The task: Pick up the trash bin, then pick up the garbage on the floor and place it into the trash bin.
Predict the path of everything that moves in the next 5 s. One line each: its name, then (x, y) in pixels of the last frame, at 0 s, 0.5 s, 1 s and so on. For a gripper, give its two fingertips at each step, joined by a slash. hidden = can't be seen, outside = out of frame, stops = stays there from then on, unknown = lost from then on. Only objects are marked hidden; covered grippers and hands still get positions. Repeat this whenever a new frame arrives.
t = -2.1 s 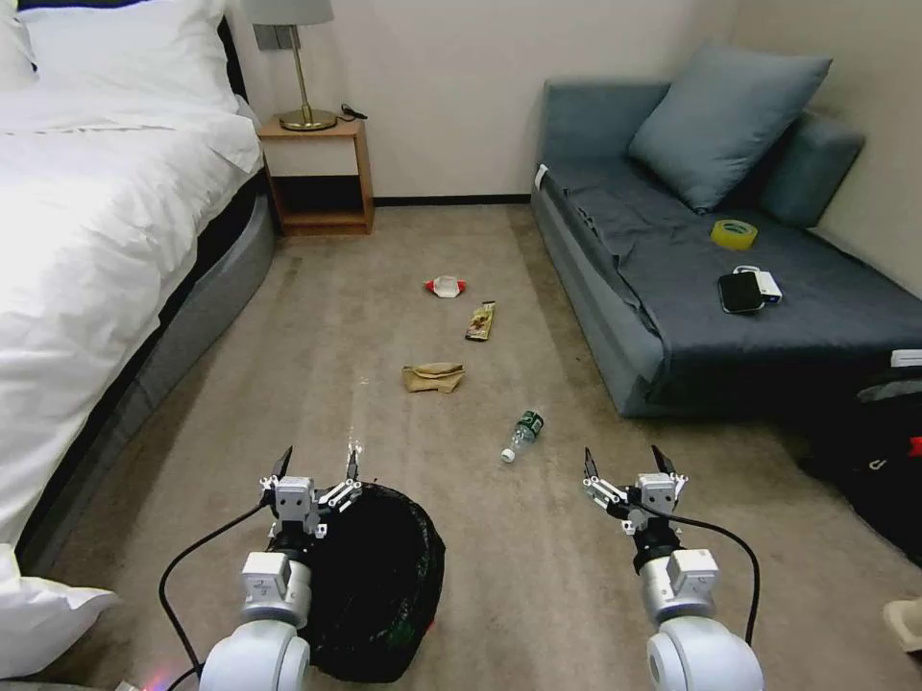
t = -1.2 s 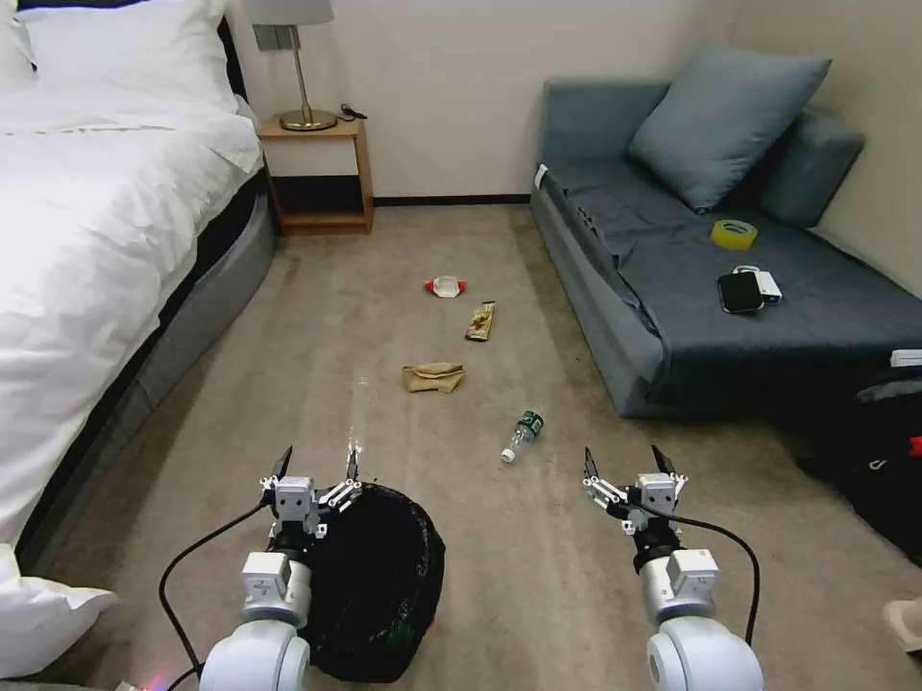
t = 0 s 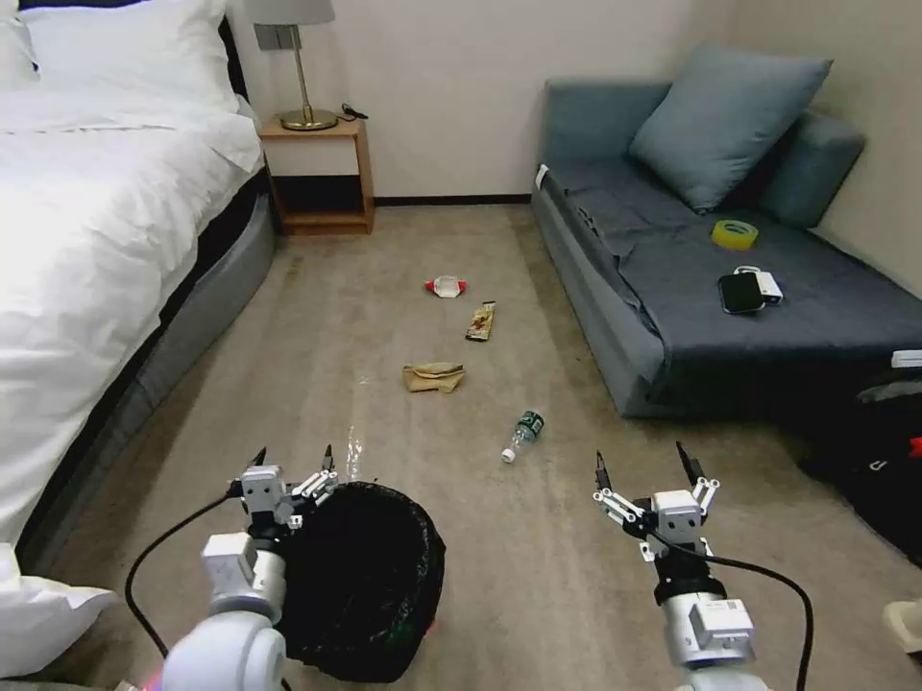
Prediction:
trash bin with black liner: (351, 582) (351, 582) (351, 582) (353, 581) (355, 580) (361, 564) (370, 538) (382, 498) (380, 481) (375, 477) (375, 475)
clear plastic bottle with green label: (523, 435) (523, 435) (523, 435) (523, 435) (523, 435) (523, 435) (523, 435) (523, 435) (523, 435) (524, 443) (528, 464)
crumpled brown paper bag: (434, 377) (434, 377) (434, 377) (434, 377) (434, 377) (434, 377) (434, 377) (434, 377) (434, 377) (433, 383) (433, 399)
robot's left gripper: (264, 458)/(331, 452) (240, 504)/(311, 496) (241, 547)/(308, 532) (247, 548)/(302, 534) (276, 548)/(296, 543) (290, 543)/(294, 542) (311, 502)/(314, 502) (320, 466)/(324, 466) (309, 453)/(312, 453) stops
robot's right gripper: (680, 450)/(601, 458) (682, 468)/(607, 467) (678, 479)/(606, 471) (684, 482)/(611, 474) (687, 482)/(613, 474) (687, 479)/(614, 471) (684, 472)/(610, 466) (681, 455)/(604, 457) (667, 452)/(590, 459) (658, 453)/(583, 460) (655, 452)/(581, 460)

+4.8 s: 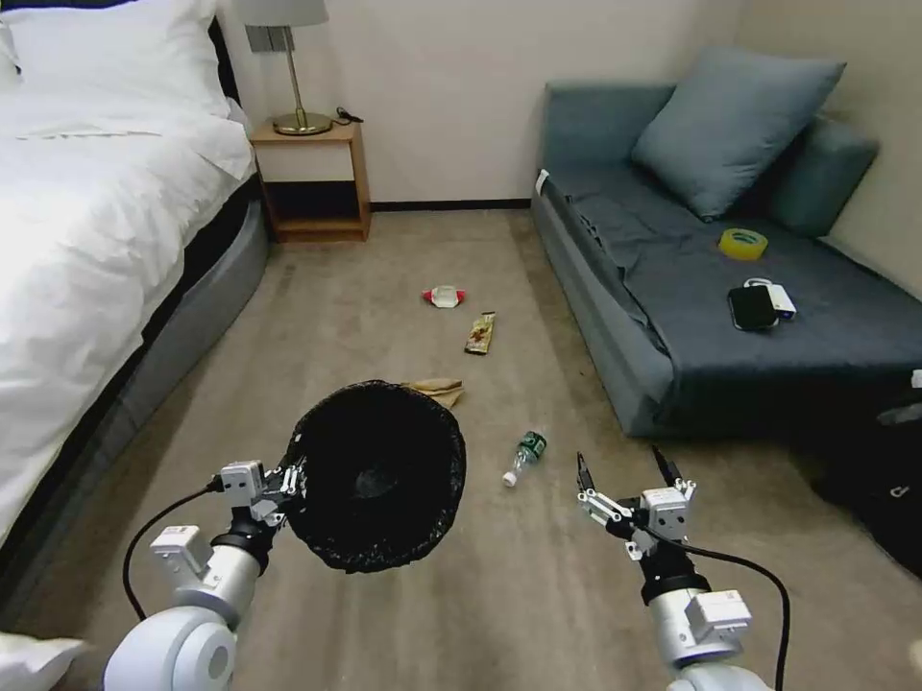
trash bin with black liner: (375, 477) (376, 472) (372, 465) (360, 463) (340, 457) (299, 442) (268, 438) (271, 440) (272, 441) (275, 442) (294, 447)
clear plastic bottle with green label: (526, 455) (530, 477) (537, 515) (540, 541) (542, 557) (542, 557) (542, 557) (542, 557) (542, 557) (544, 560) (549, 523)
crumpled brown paper bag: (432, 393) (434, 409) (432, 439) (430, 457) (428, 468) stops
robot's left gripper: (303, 449)/(307, 449) (304, 446)/(307, 445) (300, 440)/(304, 439) (298, 439)/(301, 439) (262, 434)/(265, 433) (222, 419)/(225, 418) (182, 422)/(186, 421) (192, 422)/(196, 421) (197, 426)/(200, 425) (199, 427)/(202, 426) (206, 427)/(209, 427)
robot's right gripper: (656, 453)/(582, 460) (653, 452)/(580, 460) (651, 452)/(578, 460) (643, 452)/(574, 457) (620, 458)/(560, 460) (563, 500)/(513, 491) (564, 543)/(515, 525) (581, 551)/(533, 533) (572, 555)/(526, 540) (570, 557)/(532, 545) (560, 557)/(543, 551)

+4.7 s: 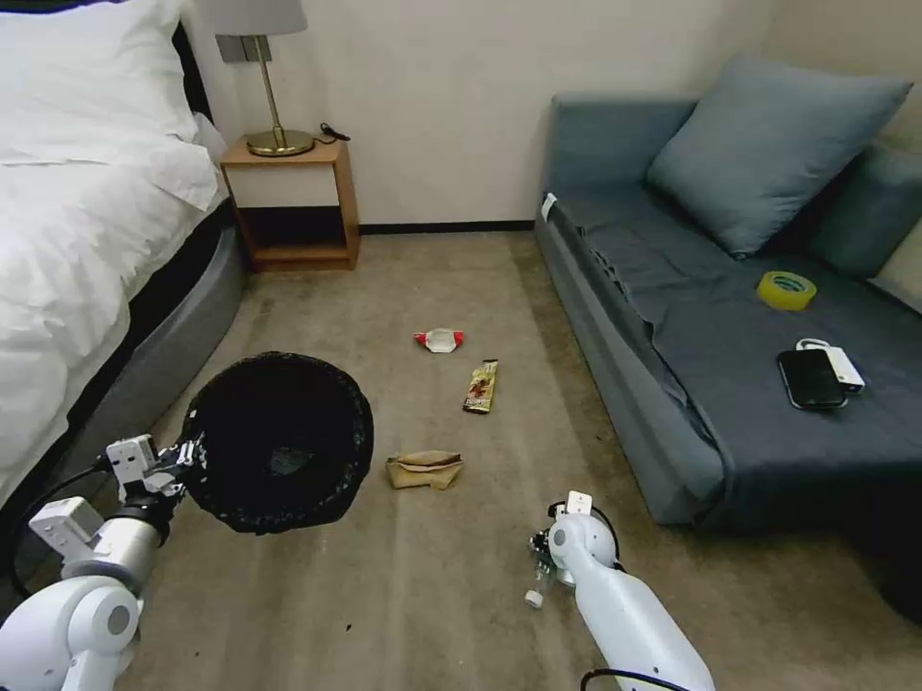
trash bin with black liner: (277, 442) (305, 451) (336, 460) (376, 469) (379, 475) (374, 472) (359, 460) (336, 441) (321, 432) (312, 429) (303, 427)
clear plastic bottle with green label: (546, 561) (552, 497) (547, 423) (501, 309) (372, 337) (354, 388) (341, 425) (322, 459) (312, 473) (308, 475) (305, 476)
robot's left gripper: (202, 426)/(205, 426) (220, 430)/(223, 429) (274, 440)/(277, 439) (313, 446)/(315, 445) (314, 451)/(317, 450) (311, 451)/(314, 451) (306, 447)/(309, 446) (277, 433)/(280, 432) (237, 425)/(240, 424) (231, 414)/(234, 413) (227, 415)/(230, 414)
robot's right gripper: (564, 555)/(538, 547) (559, 544)/(548, 540) (552, 393)/(543, 391) (495, 289)/(484, 291) (356, 320)/(344, 326) (346, 378)/(334, 385) (365, 386)/(323, 414) (407, 350)/(348, 383) (527, 350)/(465, 371) (562, 379)/(498, 397) (558, 386)/(494, 405)

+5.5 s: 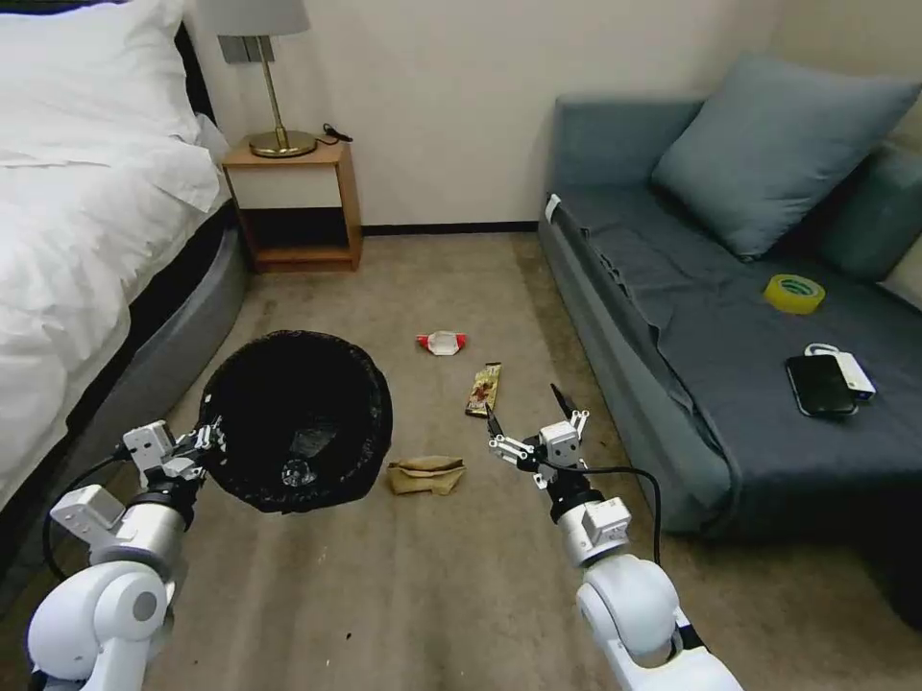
trash bin with black liner: (295, 422) (288, 418) (279, 415) (265, 416) (251, 421) (238, 425) (222, 428) (214, 429) (209, 429) (213, 427) (236, 428)
clear plastic bottle with green label: (298, 472) (291, 469) (284, 465) (269, 467) (257, 471) (247, 476) (231, 478) (224, 479) (219, 478) (221, 476) (244, 476)
crumpled brown paper bag: (426, 475) (423, 519) (421, 557) (421, 576) (421, 576) (421, 576) (421, 576) (421, 576) (421, 576) (416, 566) (415, 481)
robot's left gripper: (220, 411)/(223, 410) (213, 409)/(216, 408) (202, 406)/(205, 405) (183, 411)/(186, 410) (173, 416)/(176, 414) (160, 421)/(163, 420) (140, 424)/(143, 423) (135, 427)/(138, 426) (130, 425)/(132, 424) (132, 423)/(135, 422) (155, 420)/(158, 419)
robot's right gripper: (553, 390)/(490, 410) (550, 393)/(488, 413) (537, 394)/(476, 415) (500, 395)/(450, 429) (457, 462)/(431, 512) (440, 497)/(426, 547) (423, 539)/(416, 591) (430, 548)/(425, 600) (434, 553)/(427, 603) (429, 560)/(425, 584) (419, 511)/(419, 511)

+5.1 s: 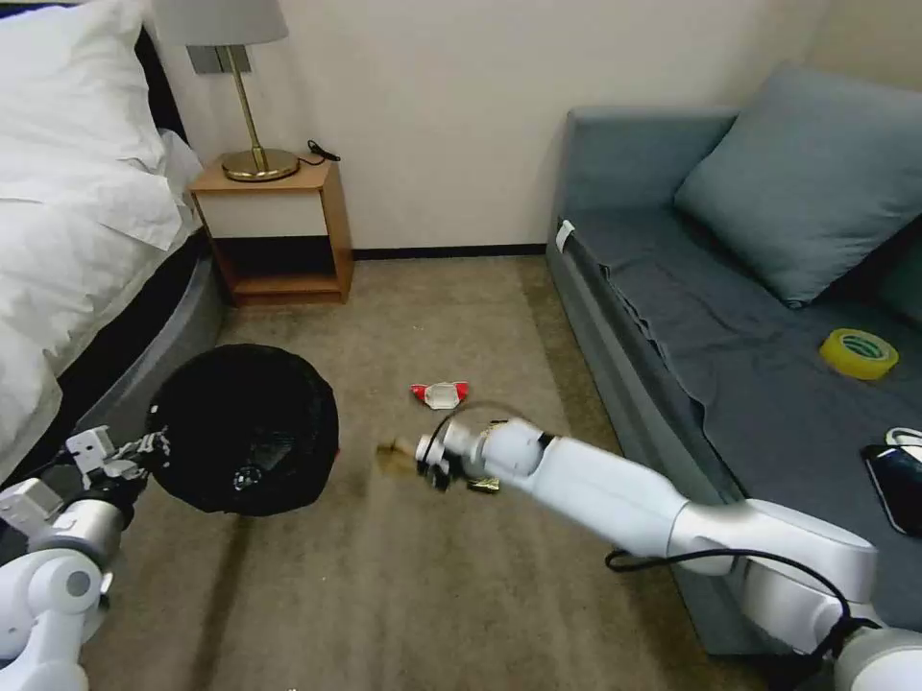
trash bin with black liner: (242, 429) (275, 434) (307, 438) (322, 443) (321, 444) (316, 444) (310, 443) (301, 441) (284, 432) stops
clear plastic bottle with green label: (249, 477) (280, 479) (311, 482) (328, 484) (329, 485) (325, 486) (318, 487) (310, 486) (295, 477) stops
crumpled brown paper bag: (415, 461) (357, 398) (300, 335) (245, 379) (258, 420) (281, 447) (295, 470) (290, 470) (272, 464) stops
robot's left gripper: (168, 422)/(170, 421) (198, 431)/(200, 430) (239, 426)/(241, 425) (259, 427)/(261, 426) (256, 434)/(259, 433) (252, 431)/(254, 430) (240, 436)/(242, 434) (227, 434)/(229, 433) (210, 426)/(213, 425) stops
robot's right gripper: (423, 472)/(423, 472) (446, 356)/(446, 356) (344, 332)/(344, 333) (251, 414)/(251, 415) (282, 419)/(271, 440) (302, 406)/(274, 458) (380, 318)/(336, 367) (551, 309)/(492, 342) (567, 364)/(502, 382) (563, 376)/(499, 396) (561, 383)/(497, 404)

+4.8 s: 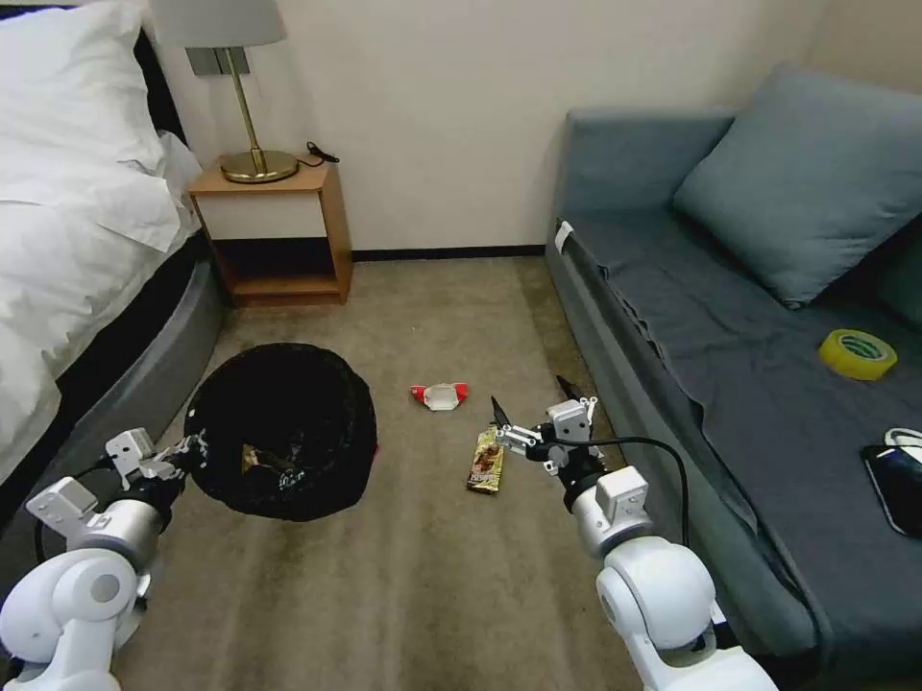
trash bin with black liner: (279, 432) (274, 432) (272, 432) (273, 433) (278, 430) (284, 424) (275, 429) (269, 434) (270, 438) (268, 439) (261, 440)
clear plastic bottle with green label: (291, 478) (285, 478) (283, 478) (284, 479) (290, 477) (297, 473) (286, 478) (280, 483) (282, 485) (279, 485) (271, 486)
robot's left gripper: (206, 427)/(209, 425) (199, 428)/(201, 426) (196, 428)/(198, 426) (197, 430)/(199, 429) (196, 425)/(199, 423) (211, 418)/(213, 417) (193, 426)/(196, 425) (192, 431)/(194, 429) (197, 433)/(199, 432) (197, 433)/(199, 431) (187, 435)/(190, 433)
robot's right gripper: (561, 382)/(497, 403) (560, 383)/(496, 404) (556, 379)/(492, 399) (552, 376)/(491, 397) (546, 371)/(491, 389) (508, 403)/(464, 415) (537, 459)/(496, 465) (552, 484)/(514, 486) (523, 501)/(486, 505) (528, 505)/(491, 510) (520, 509)/(483, 516)

